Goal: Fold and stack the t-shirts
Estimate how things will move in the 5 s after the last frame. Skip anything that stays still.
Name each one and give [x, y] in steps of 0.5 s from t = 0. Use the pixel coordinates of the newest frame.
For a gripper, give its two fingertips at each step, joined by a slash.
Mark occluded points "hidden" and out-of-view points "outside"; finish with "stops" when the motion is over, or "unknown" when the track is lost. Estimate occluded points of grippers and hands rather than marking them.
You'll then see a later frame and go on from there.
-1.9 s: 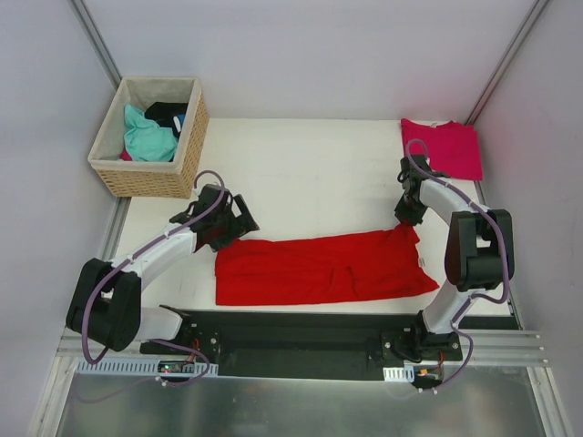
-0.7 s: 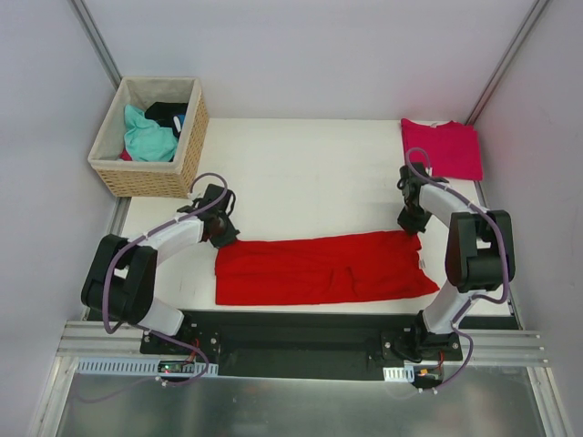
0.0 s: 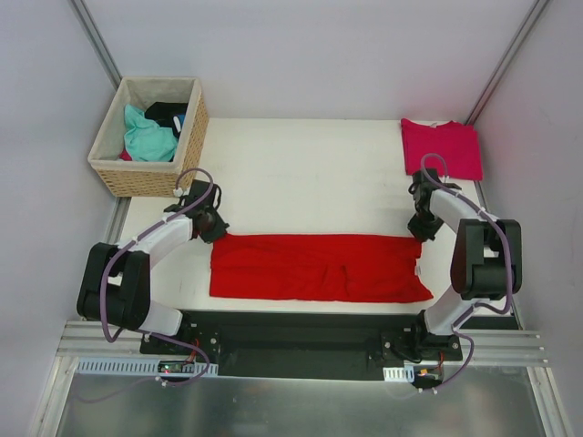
red t-shirt: [319, 268] [318, 267] [318, 267] [318, 267] [319, 266] [321, 243] [319, 232] stops
robot's left gripper: [222, 234]/[222, 234] [222, 235]/[224, 234] [218, 216]/[244, 201] [224, 258]/[251, 244] [225, 260]/[252, 246] [231, 237]/[257, 222] [224, 234]/[248, 217] [236, 210]/[260, 195] [242, 216]/[264, 204] [241, 214]/[262, 202] [236, 213]/[257, 199]
robot's right gripper: [423, 241]/[423, 241] [419, 234]/[430, 241] [400, 202]/[426, 216] [380, 242]/[406, 252] [374, 251]/[400, 259] [370, 224]/[393, 231] [378, 215]/[401, 223] [369, 185]/[397, 197] [367, 187]/[387, 204] [370, 184]/[389, 201] [367, 182]/[384, 199]

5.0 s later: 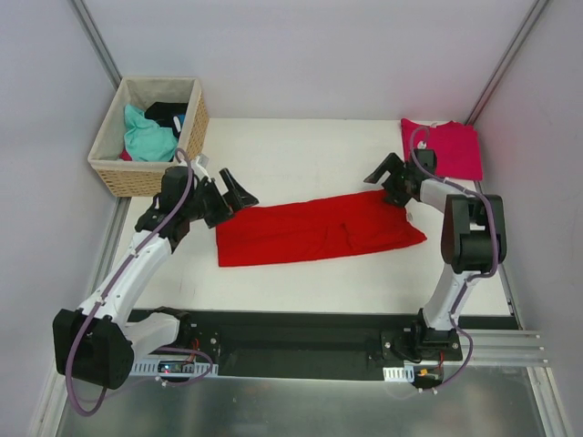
red t-shirt: [318, 229] [306, 216] [291, 212] [290, 212] [290, 212] [291, 212] [311, 215] [325, 224] stops
robot's left gripper: [235, 213]/[257, 199] [230, 212]/[251, 198] [228, 212]/[249, 198] [235, 224]/[254, 211] [241, 262]/[260, 250] [248, 275]/[267, 262] [297, 283]/[318, 275] [346, 299]/[369, 298] [341, 227]/[364, 226] [281, 216]/[303, 207] [268, 215]/[290, 204]
robot's right gripper: [366, 180]/[384, 198] [338, 148]/[354, 164] [307, 133]/[321, 148] [364, 109]/[384, 118] [359, 159]/[380, 169] [358, 160]/[380, 169] [360, 163]/[382, 173] [365, 167]/[387, 178] [361, 162]/[383, 173] [319, 163]/[339, 175] [303, 181]/[324, 191]

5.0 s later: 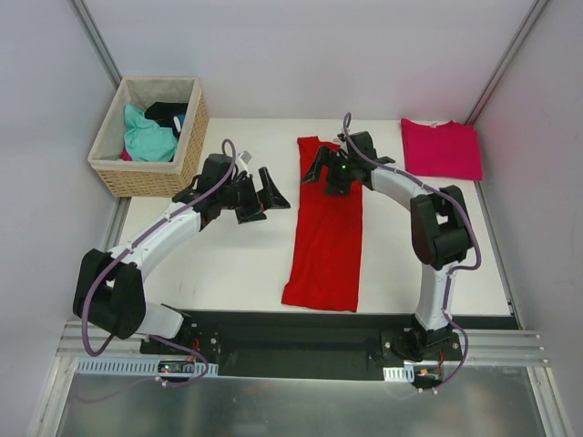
red t-shirt: [327, 225] [320, 219] [314, 212] [312, 208] [312, 208] [312, 208] [312, 208] [312, 208] [312, 208] [312, 208] [314, 203]
robot's left gripper: [267, 215]/[289, 204] [258, 214]/[279, 201] [256, 214]/[277, 201] [249, 255]/[271, 244] [255, 283]/[276, 273] [272, 279]/[288, 270] [276, 280]/[283, 276] [275, 282]/[282, 278] [277, 283]/[278, 282] [280, 284]/[280, 284] [284, 254]/[285, 254]
robot's right gripper: [302, 182]/[323, 192] [291, 184]/[310, 194] [286, 175]/[305, 185] [334, 204]/[360, 209] [345, 267]/[372, 273] [341, 280]/[367, 286] [332, 280]/[354, 284] [327, 285]/[336, 286] [333, 288]/[333, 288] [335, 288]/[335, 288] [337, 264]/[337, 264]

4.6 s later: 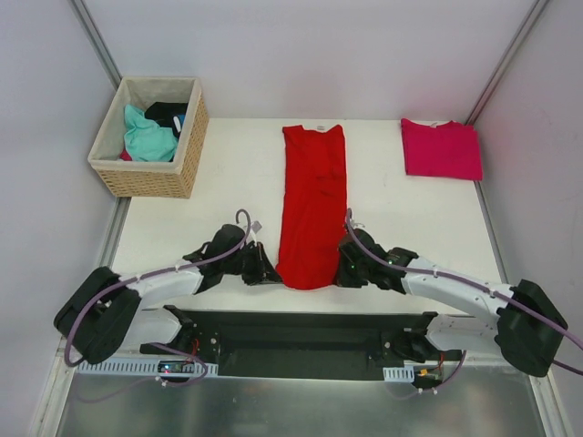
red t-shirt: [312, 208] [314, 200] [316, 192] [317, 188] [317, 184] [318, 180] stops
robot's left gripper: [282, 279]/[282, 279] [284, 248]/[284, 247] [287, 240]/[287, 239] [290, 221]/[291, 221] [292, 210]/[293, 210] [288, 198]/[289, 198] [294, 190]/[295, 190] [294, 191]/[295, 191] [281, 184]/[304, 174] [301, 191]/[325, 183] [298, 218]/[321, 209]
robot's right gripper: [335, 281]/[335, 281] [342, 256]/[342, 256] [352, 236]/[352, 236] [347, 232]/[347, 232] [349, 207]/[349, 207] [348, 198]/[348, 198] [349, 191]/[349, 191] [346, 190]/[346, 190] [334, 176]/[360, 183] [331, 178]/[359, 185] [339, 205]/[367, 210]

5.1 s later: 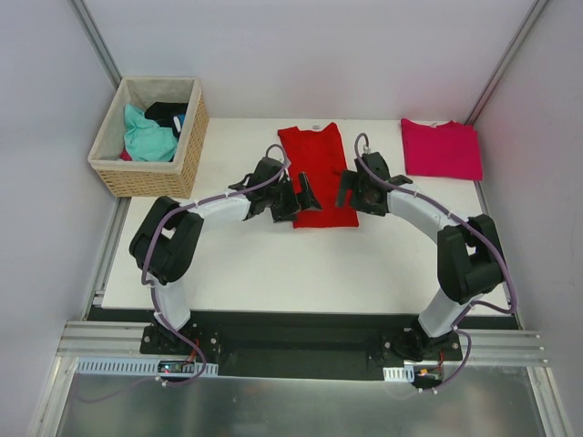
red t-shirt: [319, 178] [319, 178] [319, 178] [319, 178] [318, 180] [310, 190] [308, 203] [312, 213] [314, 216] stops
robot's left gripper: [299, 217]/[322, 208] [303, 211]/[326, 201] [305, 220]/[325, 209] [305, 221]/[325, 210] [305, 222]/[323, 211] [297, 234]/[315, 223] [285, 249]/[304, 238] [274, 261]/[294, 251] [272, 263]/[294, 255] [271, 270]/[292, 261] [279, 270]/[288, 265]
robot's right gripper: [339, 205]/[367, 210] [343, 202]/[371, 209] [336, 190]/[360, 201] [337, 188]/[353, 205] [334, 195]/[348, 212] [329, 209]/[343, 225] [312, 242]/[331, 254] [313, 255]/[334, 265] [323, 246]/[348, 252] [344, 273]/[371, 278] [344, 270]/[371, 276]

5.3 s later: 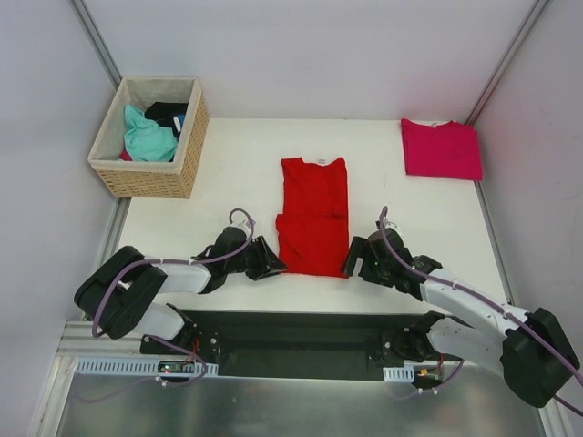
red t-shirt: [314, 218] [314, 218] [314, 218] [314, 218] [314, 218] [314, 218] [315, 214] [316, 202] [317, 188] [317, 175] [320, 168]
robot's left gripper: [280, 270]/[286, 267] [283, 270]/[284, 270] [284, 270]/[285, 270] [284, 270]/[285, 270] [284, 270]/[285, 270] [285, 270]/[285, 270] [286, 249]/[287, 249] [291, 225]/[291, 225] [286, 199]/[286, 199] [294, 163]/[295, 163] [295, 152]/[296, 152]
robot's right gripper: [342, 268]/[369, 276] [336, 259]/[360, 270] [330, 260]/[349, 272] [334, 266]/[353, 279] [337, 268]/[343, 272] [341, 274]/[341, 274] [347, 261]/[347, 261] [348, 234]/[348, 234] [347, 196]/[347, 196] [350, 166]/[350, 166] [348, 149]/[348, 149]

